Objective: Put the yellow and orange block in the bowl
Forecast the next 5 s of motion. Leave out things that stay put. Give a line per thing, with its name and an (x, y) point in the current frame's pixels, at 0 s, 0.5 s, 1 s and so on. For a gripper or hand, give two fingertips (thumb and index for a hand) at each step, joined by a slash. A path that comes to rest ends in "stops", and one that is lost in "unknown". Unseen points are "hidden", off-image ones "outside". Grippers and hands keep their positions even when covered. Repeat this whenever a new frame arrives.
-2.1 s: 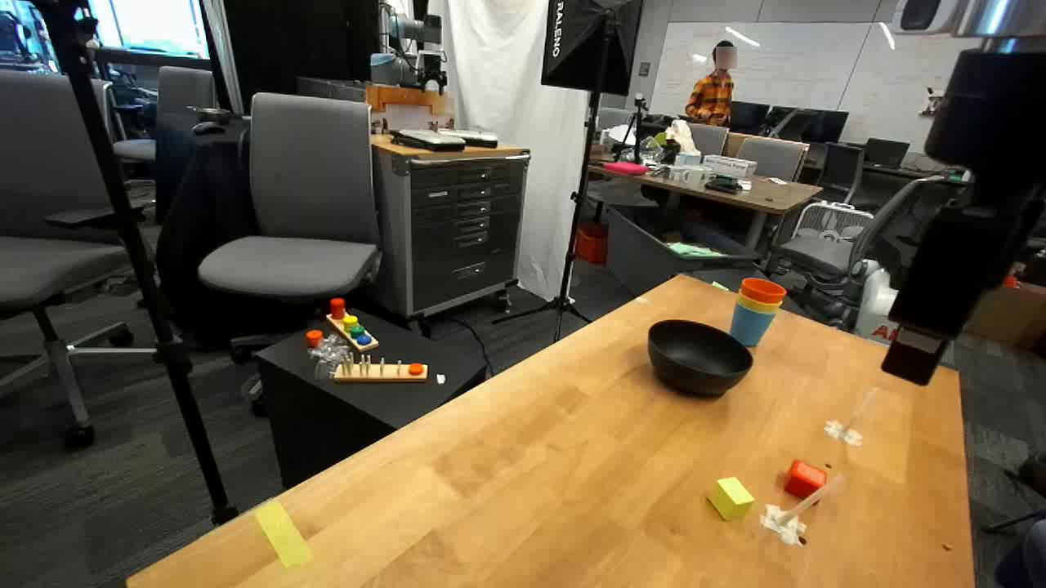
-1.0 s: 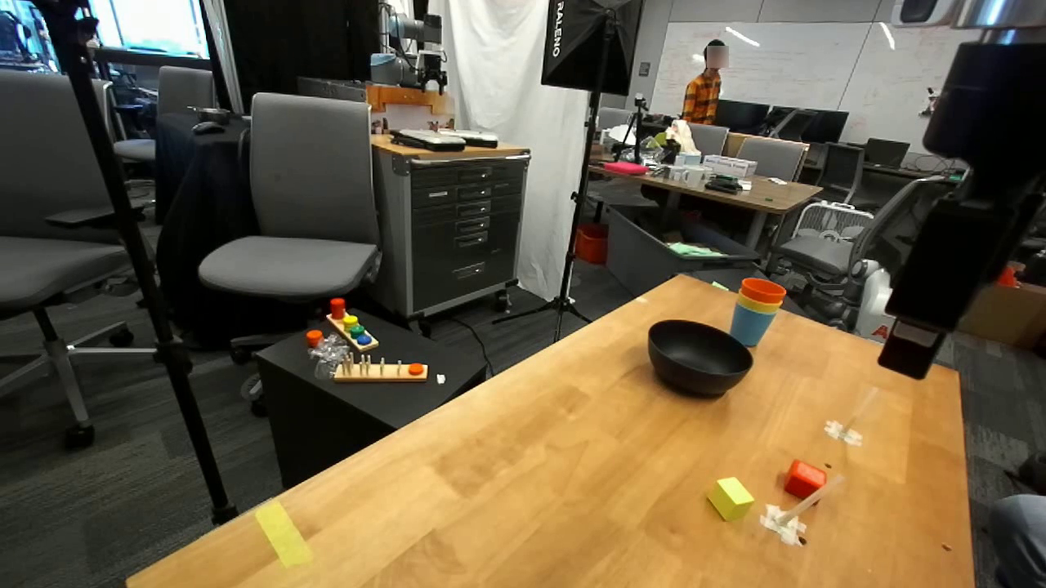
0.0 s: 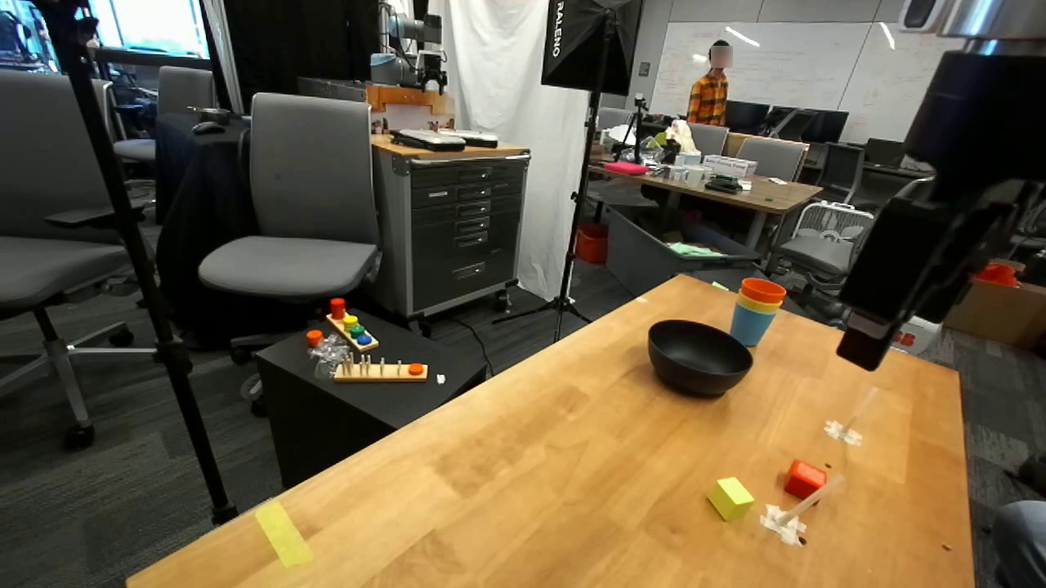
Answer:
gripper: (918, 313)/(857, 356) (879, 299)/(799, 327) (851, 347)/(776, 372) (826, 379)/(756, 403) (829, 405)/(761, 430) (813, 439)/(744, 461) (786, 446)/(719, 465) (776, 465)/(711, 487) (777, 479)/(713, 503) (769, 490)/(719, 508) (753, 494)/(724, 502)

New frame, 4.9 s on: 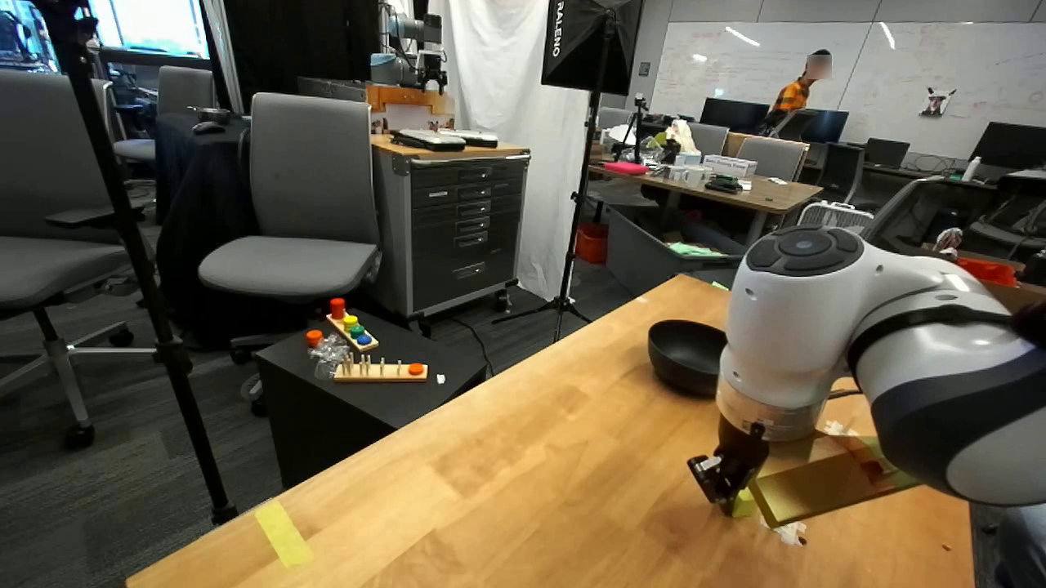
yellow block: (737, 500) (733, 485) (729, 444) (724, 403) (729, 363) (754, 331) (755, 323) (746, 332) (739, 340) (725, 339) (716, 356)
human hand: outside outside outside outside outside outside outside outside (1031, 345)/(1025, 358) (1015, 354)/(1010, 367) (1008, 367)/(1003, 378)
gripper: (756, 496)/(725, 505) (749, 489)/(722, 496) (739, 470)/(714, 475) (725, 414)/(700, 417) (743, 363)/(717, 362) (768, 334)/(744, 331) (773, 321)/(748, 318) (759, 335)/(736, 332) (753, 344)/(730, 340) (739, 341)/(718, 338) (729, 359)/(708, 356)

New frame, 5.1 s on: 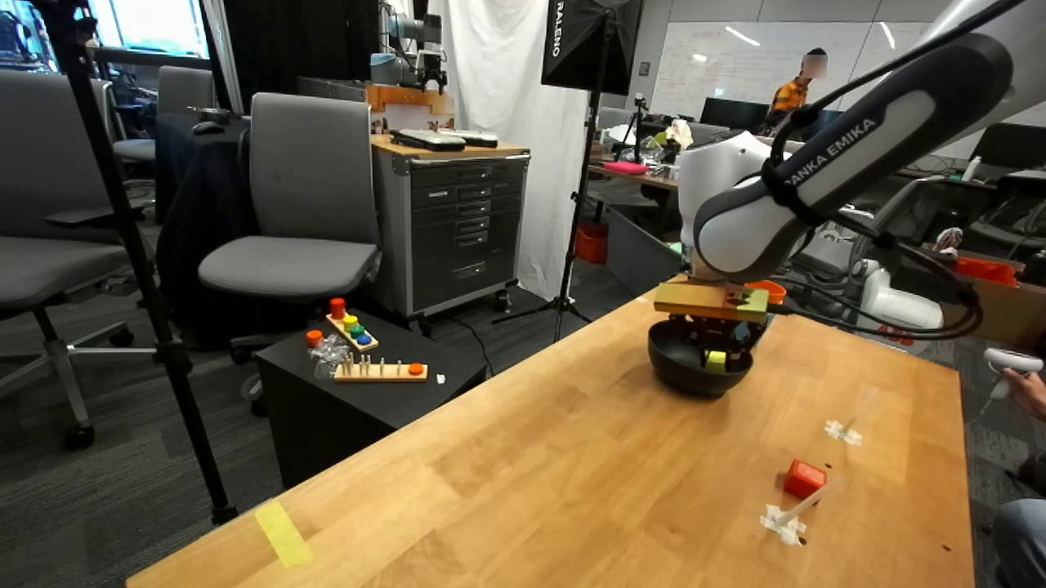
gripper: (729, 367)/(708, 364) (727, 373)/(706, 370) (735, 365)/(687, 358) (711, 342)/(654, 333) (697, 329)/(630, 327) (725, 350)/(661, 365) (774, 355)/(714, 375) (819, 375)/(759, 397) (851, 401)/(787, 420) (861, 430)/(795, 446) (870, 444)/(800, 454)

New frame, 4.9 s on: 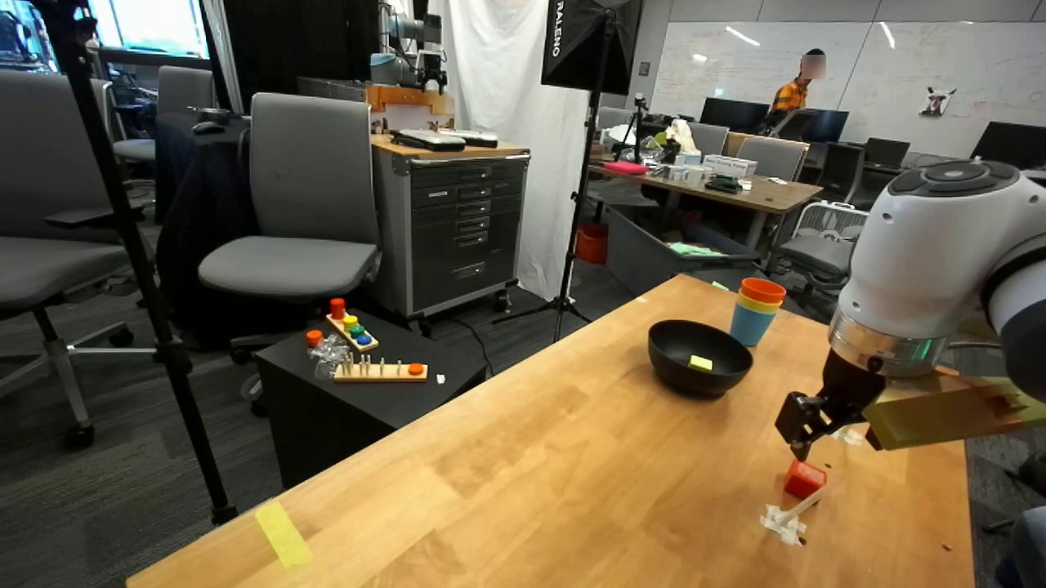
orange block: (804, 480) (804, 480) (804, 480) (806, 480) (812, 484) (818, 484) (806, 467) (784, 419) (777, 375) (767, 336) (746, 332)
gripper: (869, 443)/(799, 454) (873, 455)/(797, 458) (862, 464)/(786, 464) (865, 477)/(788, 475) (848, 484)/(793, 481) (835, 483)/(797, 481) (821, 467)/(783, 464) (797, 420)/(762, 418) (789, 370)/(755, 368) (783, 337)/(750, 334) (765, 333)/(734, 330)

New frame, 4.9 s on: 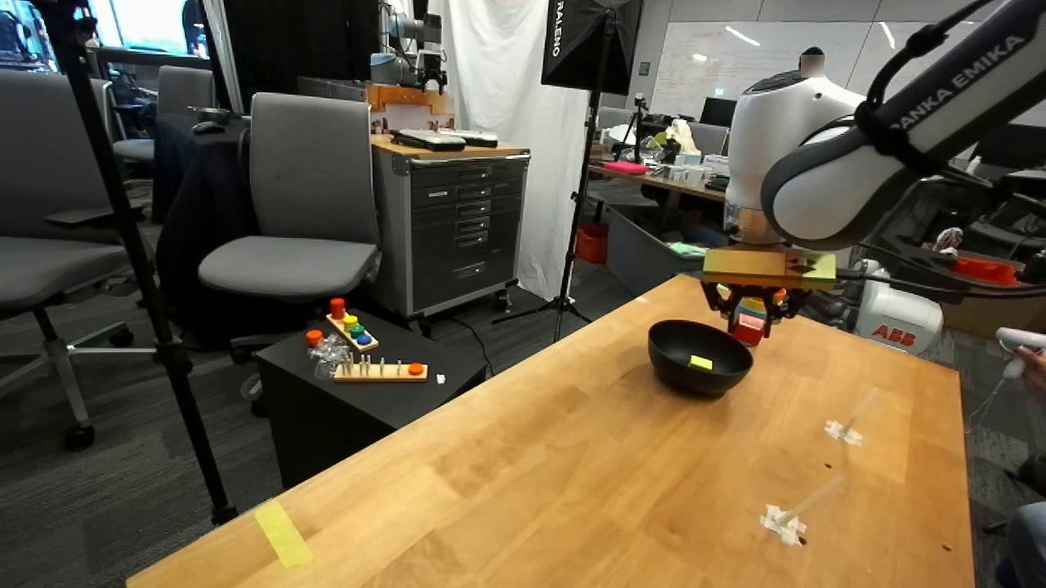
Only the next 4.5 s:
orange block: (747, 330) (742, 344) (728, 339) (716, 350) (713, 370) (709, 377) stops
human hand: (1022, 348)/(1017, 359) (1026, 354)/(1020, 365) (1036, 362)/(1031, 373) (1027, 387)/(1022, 397) (1029, 389)/(1024, 400) (1043, 382)/(1038, 394) outside outside outside outside
gripper: (765, 332)/(734, 329) (762, 346)/(732, 344) (746, 341)/(717, 337) (732, 351)/(704, 345) (732, 381)/(704, 376) (738, 378)/(689, 367) (716, 346)/(660, 333) (718, 323)/(650, 319) (785, 341)/(712, 358) (864, 376)/(819, 427)

